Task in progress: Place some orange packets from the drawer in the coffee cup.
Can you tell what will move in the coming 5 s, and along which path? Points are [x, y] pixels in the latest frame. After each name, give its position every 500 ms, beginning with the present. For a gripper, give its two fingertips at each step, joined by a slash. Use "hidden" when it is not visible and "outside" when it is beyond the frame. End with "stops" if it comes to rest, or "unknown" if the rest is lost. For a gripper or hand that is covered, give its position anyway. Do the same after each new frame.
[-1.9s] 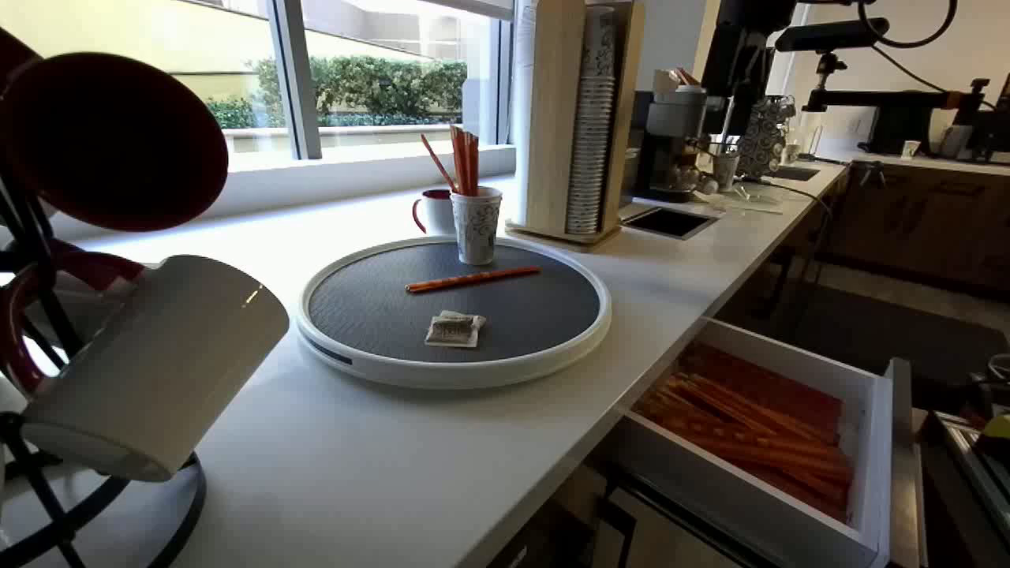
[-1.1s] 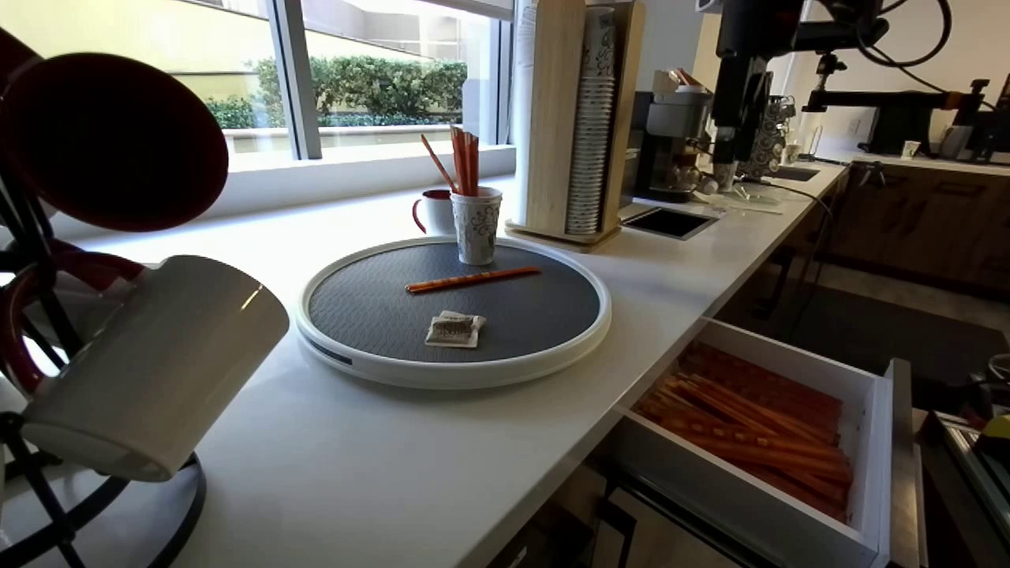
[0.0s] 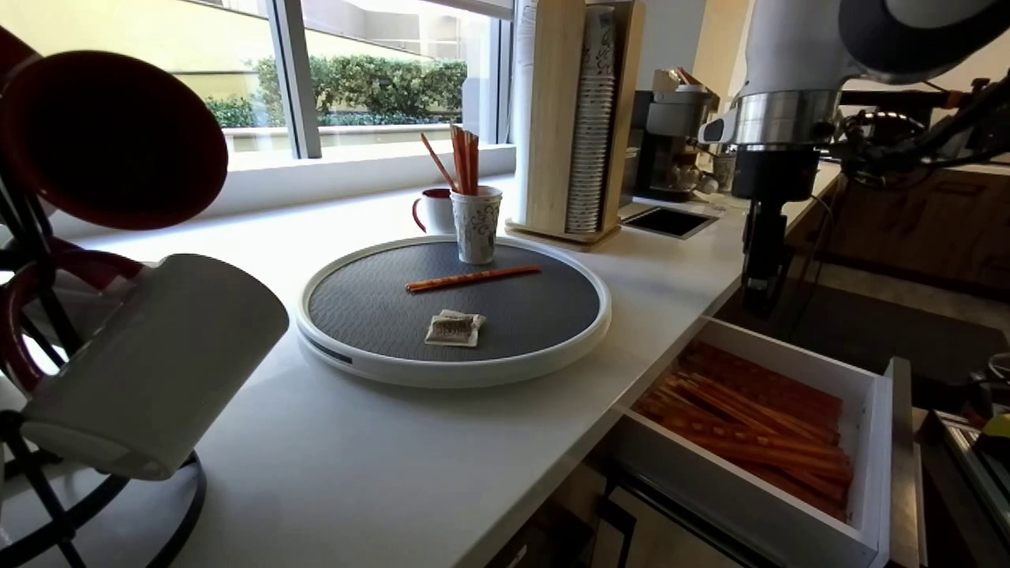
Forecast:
long orange packets: [761, 450] [761, 450] [761, 450] [761, 450] [761, 450] [759, 442] [781, 417] [831, 379] [825, 304] [745, 213] [677, 169]
gripper: [749, 285]/[752, 308] [732, 338]/[737, 361] [726, 388]/[735, 403] [728, 419]/[737, 433] [727, 440]/[734, 451] [719, 435]/[721, 438] [740, 422]/[742, 424] [804, 388]/[806, 389] [801, 309]/[804, 309] [691, 180]/[692, 179] [657, 154]/[657, 152]

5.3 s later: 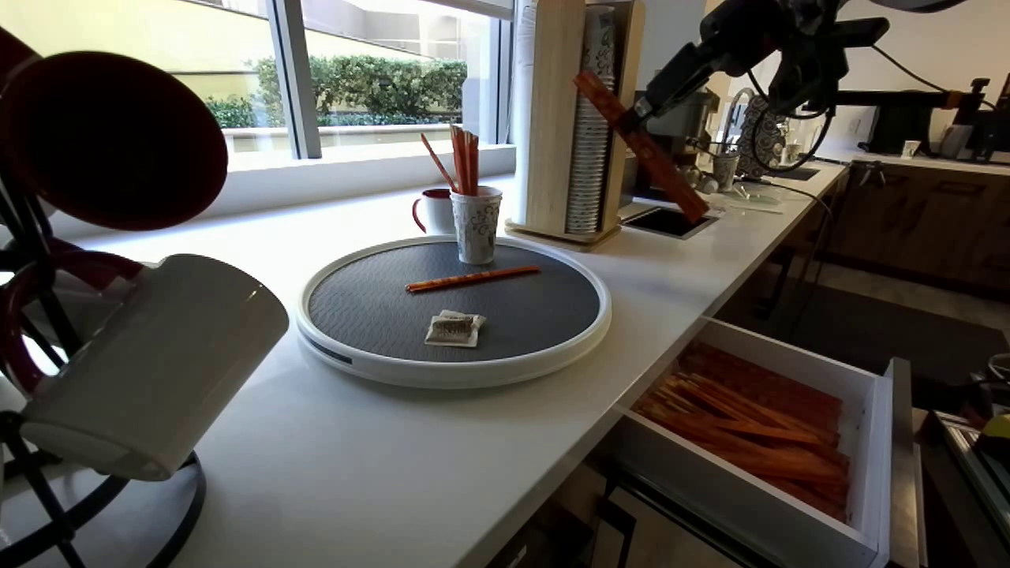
long orange packets: [641, 145] [572, 74] [556, 7] [546, 3] [533, 3] [523, 15] [521, 37] [526, 51] [518, 75] [511, 99] [510, 115]
gripper: [619, 131]/[619, 130] [552, 53]/[550, 52] outside outside outside outside [524, 22]/[522, 20] [527, 29]/[525, 27] [514, 48]/[512, 47] [507, 84]/[505, 83] [509, 110]/[507, 109]

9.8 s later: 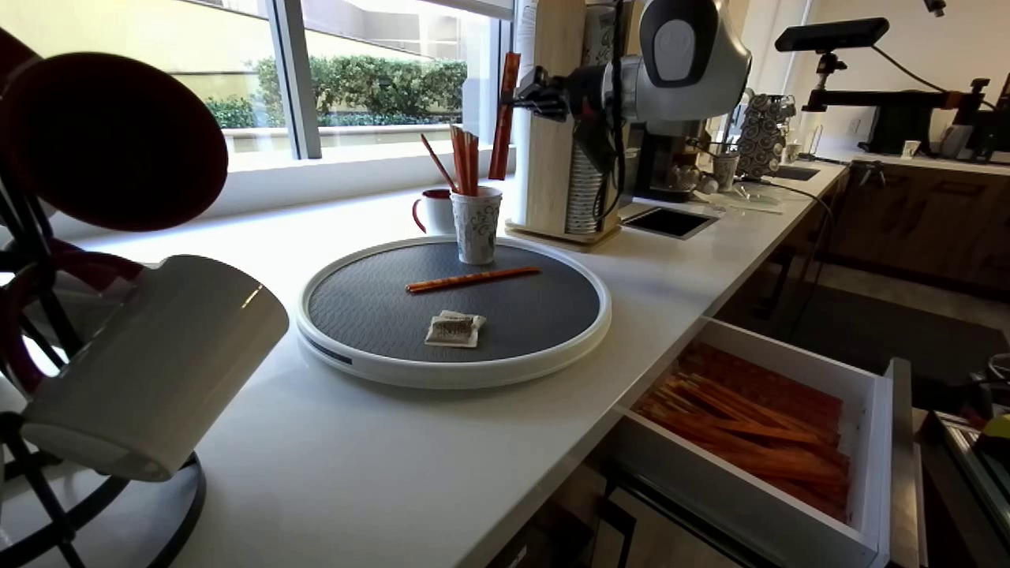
long orange packets: [503, 117] [502, 118] [500, 129] [487, 181] stops
gripper: [504, 102]/[502, 101] [502, 103]/[500, 101] [500, 115]/[498, 114] [497, 124]/[490, 116] [506, 125]/[487, 104] [517, 97]/[496, 71] [557, 80]/[537, 65] [580, 121]/[564, 119] [618, 182]/[609, 190] stops

